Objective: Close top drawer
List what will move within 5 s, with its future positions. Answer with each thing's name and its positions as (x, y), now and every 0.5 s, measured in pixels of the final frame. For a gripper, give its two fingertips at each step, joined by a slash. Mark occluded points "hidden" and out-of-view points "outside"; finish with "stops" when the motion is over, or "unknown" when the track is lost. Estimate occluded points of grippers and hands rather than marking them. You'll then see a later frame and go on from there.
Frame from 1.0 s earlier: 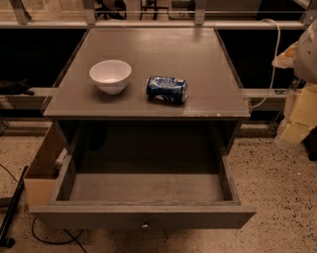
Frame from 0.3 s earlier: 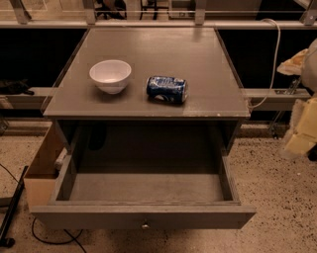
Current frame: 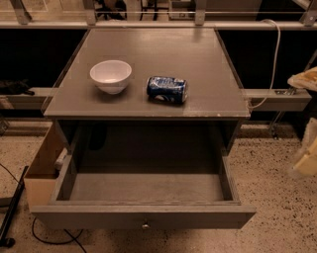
robot gripper: (288, 82)/(291, 173) (281, 115)/(281, 211) (260, 148)/(261, 218) (233, 181)/(235, 210) (221, 197)/(223, 203) (220, 202)/(222, 209) (217, 219)/(218, 225) (212, 233)/(212, 240) (197, 235)/(197, 243) (192, 237)/(192, 243) (189, 229)/(188, 244)

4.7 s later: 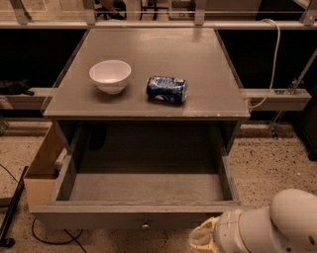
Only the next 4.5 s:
gray top drawer: (145, 177) (145, 172) (146, 167) (146, 162) (147, 160) (147, 155) (147, 152) (147, 152) (148, 148) (148, 144)
robot gripper: (190, 237)/(190, 243) (189, 226)/(187, 245) (189, 214)/(184, 246) (188, 202)/(181, 235) (186, 190)/(179, 201) (186, 185)/(181, 194) (188, 181)/(183, 190) (189, 182)/(183, 191) (189, 175)/(183, 202) (189, 168)/(183, 211)

